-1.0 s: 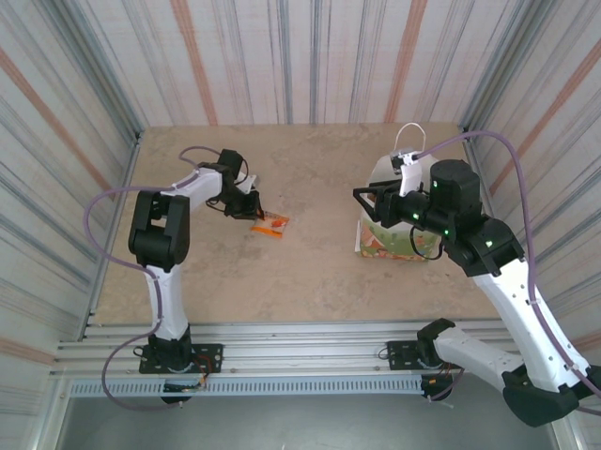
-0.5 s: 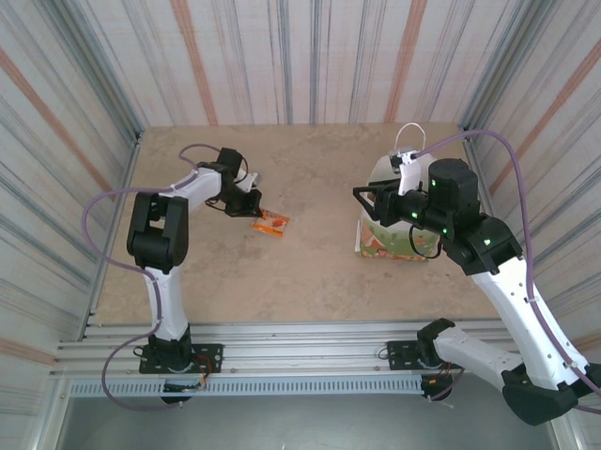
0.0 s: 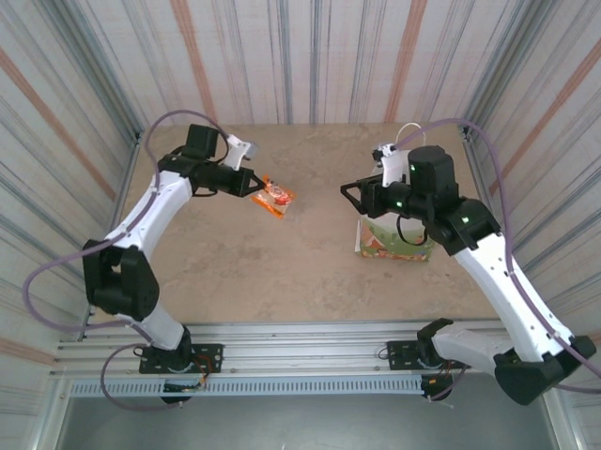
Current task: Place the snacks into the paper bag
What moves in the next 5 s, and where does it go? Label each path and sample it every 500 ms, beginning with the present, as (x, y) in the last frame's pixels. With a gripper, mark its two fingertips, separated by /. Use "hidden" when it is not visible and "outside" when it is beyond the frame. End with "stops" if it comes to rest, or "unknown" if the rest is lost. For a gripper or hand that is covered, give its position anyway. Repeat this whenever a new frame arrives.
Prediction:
orange snack packet: (273, 197) (287, 204) (293, 201) (305, 190) (324, 183) (368, 188) (413, 193) (413, 193) (413, 193) (409, 192) (388, 194)
white and green paper bag: (402, 206) (402, 206) (402, 206) (402, 206) (402, 206) (402, 206) (402, 206) (402, 206) (402, 206) (401, 204) (377, 204)
teal Fox's candy packet: hidden (403, 202) (403, 202) (403, 202) (403, 202) (403, 202) (403, 202) (403, 202) (403, 202) (401, 202) (380, 206)
robot's left gripper: (263, 186)/(263, 186) (275, 192)/(275, 192) (279, 192)/(279, 192) (280, 188)/(282, 191) (270, 170)/(284, 184) (293, 181)/(308, 193) (312, 168)/(331, 175) (302, 176)/(323, 179) (293, 186)/(314, 189) (282, 190)/(303, 192) (263, 189)/(283, 189)
robot's right gripper: (342, 191)/(357, 185) (312, 195)/(324, 189) (296, 203)/(306, 197) (300, 198)/(301, 197) (333, 171)/(334, 171) (429, 157)/(429, 157) (422, 159)/(438, 166) (374, 161)/(396, 166) (354, 176)/(376, 181) (356, 186)/(361, 187) (343, 192)/(343, 192)

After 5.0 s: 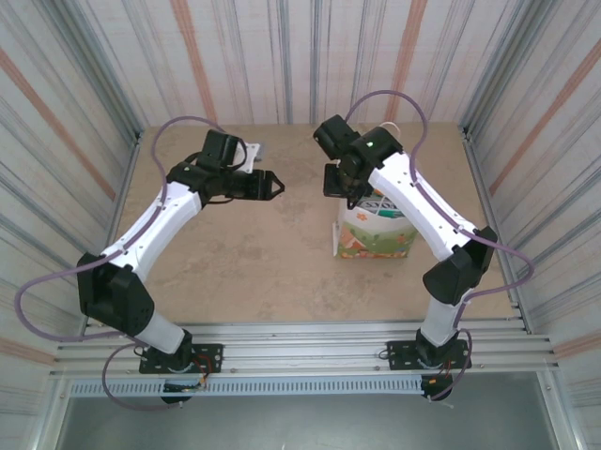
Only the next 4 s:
orange snack packet: (388, 194) (345, 204) (308, 196) stops
white and green paper bag: (377, 204) (330, 210) (293, 205) stops
teal Fox's candy packet: (380, 206) (333, 215) (294, 206) stops
robot's left gripper: (263, 189)/(282, 189) (223, 198)/(242, 195) (217, 202)/(236, 199) (194, 197)/(223, 193) (176, 210)/(209, 207) (181, 218)/(212, 217) (177, 211)/(209, 209) stops
robot's right gripper: (342, 192)/(342, 192) (287, 192)/(287, 192) (250, 186)/(262, 187) (302, 163)/(327, 163) (401, 192)/(437, 202) (408, 227)/(440, 233) (406, 207)/(436, 209) (392, 214)/(421, 214) (398, 206)/(428, 207)

